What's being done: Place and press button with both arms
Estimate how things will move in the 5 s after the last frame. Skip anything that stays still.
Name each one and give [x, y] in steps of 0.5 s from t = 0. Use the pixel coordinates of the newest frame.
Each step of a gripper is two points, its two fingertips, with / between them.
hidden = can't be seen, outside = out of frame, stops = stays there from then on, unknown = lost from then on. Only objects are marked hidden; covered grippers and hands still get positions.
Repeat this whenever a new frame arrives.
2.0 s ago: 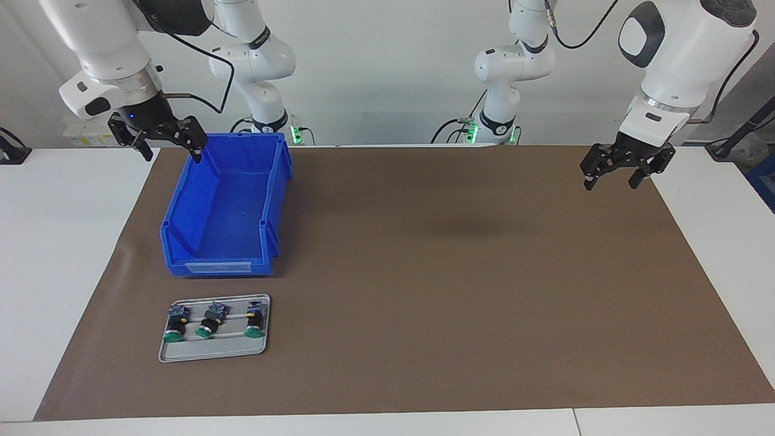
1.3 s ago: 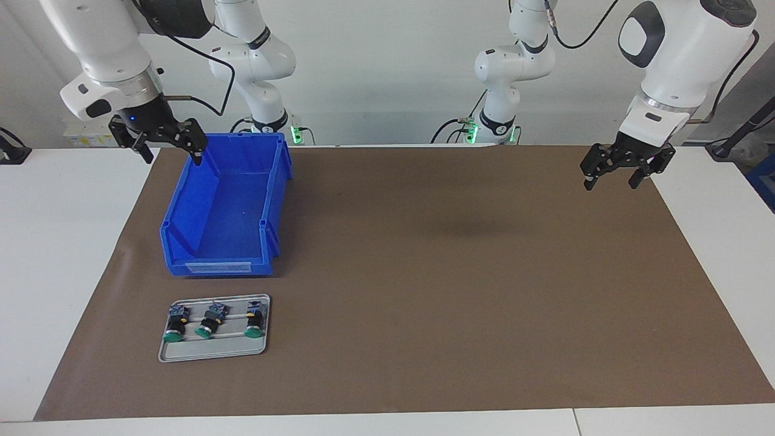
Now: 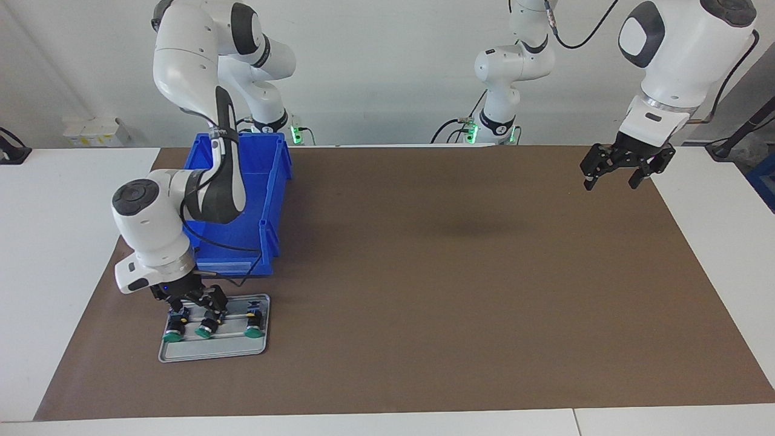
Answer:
green push button with black body: [211, 320] [211, 320] [207, 321] [198, 324] [258, 288] [354, 255] [413, 247] [439, 243] stops
robot's left gripper: [591, 186]/[633, 184] [591, 186]/[633, 184] [591, 186]/[633, 184] [591, 186]/[633, 184] [591, 186]/[633, 184] [580, 186]/[622, 185] [555, 185]/[598, 187] [538, 186]/[579, 193] [530, 196]/[570, 210] [523, 204]/[561, 219] [495, 219]/[529, 238]
robot's right gripper: [180, 309]/[216, 316] [192, 314]/[222, 323] [204, 317]/[219, 322] [200, 316]/[213, 323] [256, 277]/[264, 289] [373, 240]/[377, 253] [420, 244]/[423, 255] [445, 241]/[448, 252] [447, 238]/[450, 248] [444, 228]/[452, 248] [423, 226]/[436, 248]

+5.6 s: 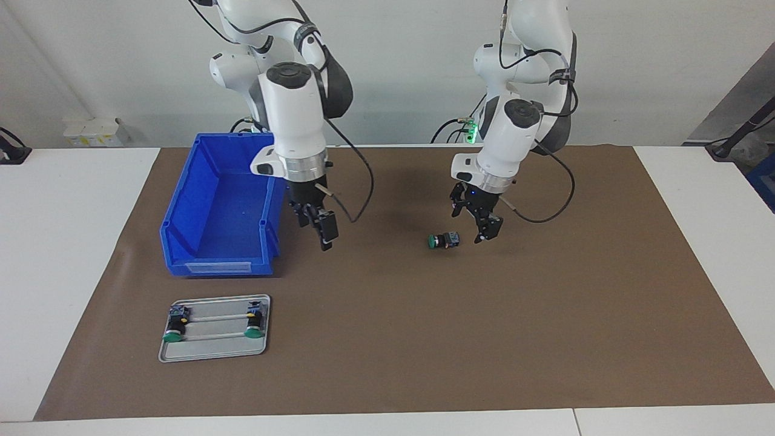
green push button with black body: [444, 240] [444, 240] [444, 240] [443, 241] [444, 241] [444, 240] [448, 242] [457, 245] [466, 249] [474, 252] [487, 249]
robot's left gripper: [455, 217]/[477, 241] [432, 229]/[448, 251] [430, 237]/[443, 256] [431, 240]/[440, 254] [430, 234]/[444, 255] [430, 233]/[445, 255] [435, 242]/[441, 251] [444, 249]/[450, 258] [456, 260]/[458, 262] [468, 266]/[470, 268] [475, 253]/[476, 255]
robot's right gripper: [303, 226]/[324, 248] [209, 225]/[242, 239] [153, 198]/[191, 208] [132, 152]/[176, 159] [143, 156]/[188, 161] [150, 158]/[195, 163] stops

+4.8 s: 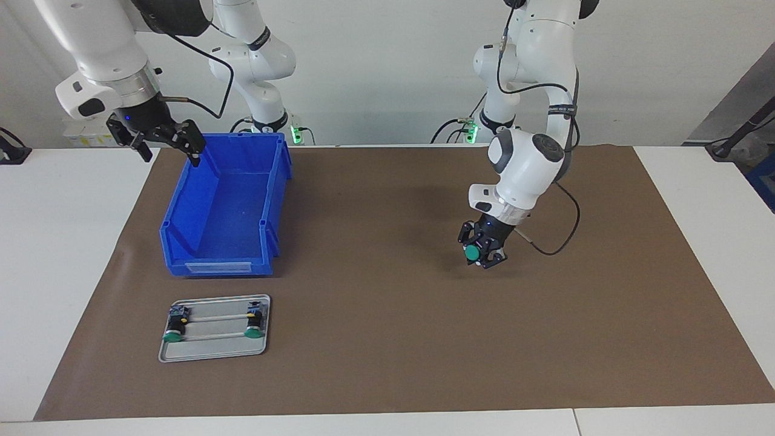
green push button with black body: [478, 253] [496, 246] [498, 234] [484, 221] [468, 212] [454, 213] stops
robot's left gripper: [468, 263]/[470, 264] [485, 251]/[486, 252] [488, 239]/[489, 241] [470, 229]/[471, 231] [454, 216]/[454, 218] [439, 215]/[441, 220] [436, 213]/[438, 218] [437, 211]/[439, 216] [436, 203]/[445, 222] [437, 203]/[447, 222] [444, 199]/[455, 220]

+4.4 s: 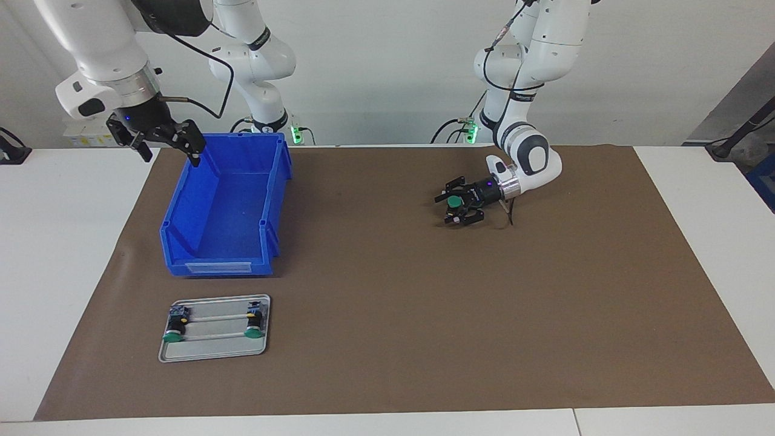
robot's left gripper: [436, 203]/[446, 222] [444, 201]/[454, 221] [460, 193]/[469, 217] [503, 200]/[509, 226] [507, 181]/[522, 204] [462, 185]/[486, 194] [464, 188]/[464, 188] [456, 199]/[456, 199] [456, 204]/[456, 204] [456, 205]/[456, 205] [474, 193]/[475, 193]

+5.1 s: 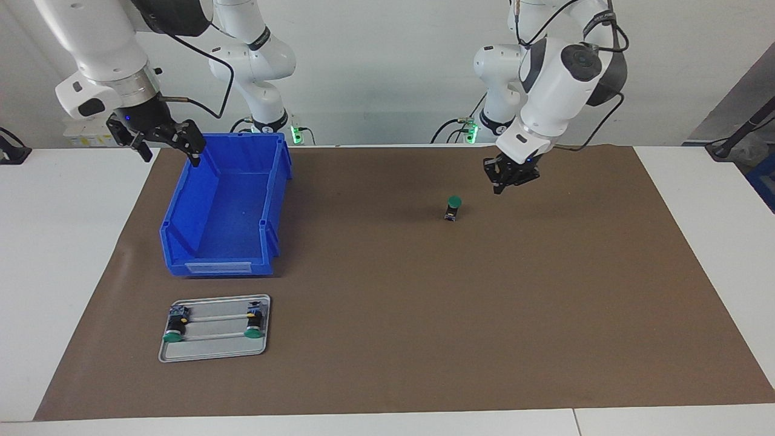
green push button with black body: [453, 208] [453, 208] [453, 208] [453, 208] [453, 208] [453, 208] [453, 208] [453, 208] [432, 210] [405, 213] [378, 215]
robot's left gripper: [496, 191]/[496, 191] [574, 189]/[585, 189] [567, 194]/[608, 195] [571, 185]/[612, 186] [590, 170]/[634, 170] [585, 170]/[627, 169] [584, 187]/[626, 187] stops
robot's right gripper: [150, 158]/[195, 163] [150, 158]/[195, 163] [154, 159]/[198, 162] [255, 166]/[297, 168] [384, 189]/[420, 194] [431, 200]/[463, 209] [443, 201]/[474, 209] [440, 202]/[470, 210] [442, 204]/[464, 209] [445, 209]/[456, 211] [395, 214]/[409, 216]

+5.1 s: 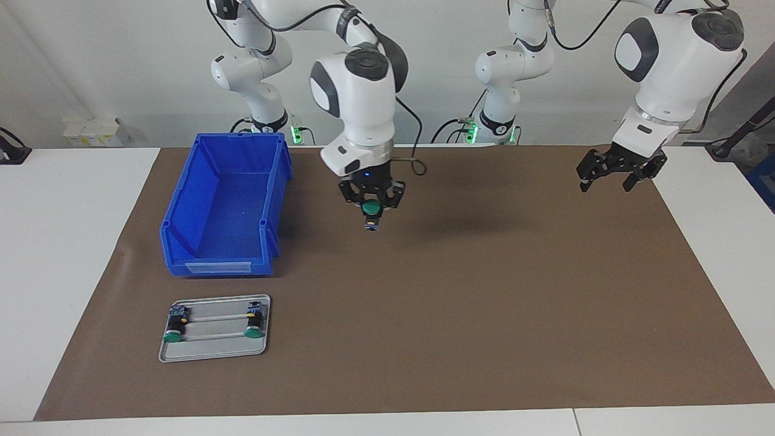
green push button with black body: [372, 216] [273, 217] [221, 221] [228, 226] stops
robot's right gripper: [368, 213]/[382, 215] [238, 215]/[253, 215] [217, 220]/[230, 219] [227, 226]/[239, 225] [223, 227]/[240, 226] [207, 226]/[240, 225] [190, 208]/[228, 210] [148, 181]/[187, 186] [129, 152]/[173, 158] [154, 157]/[198, 161] [159, 156]/[204, 158]

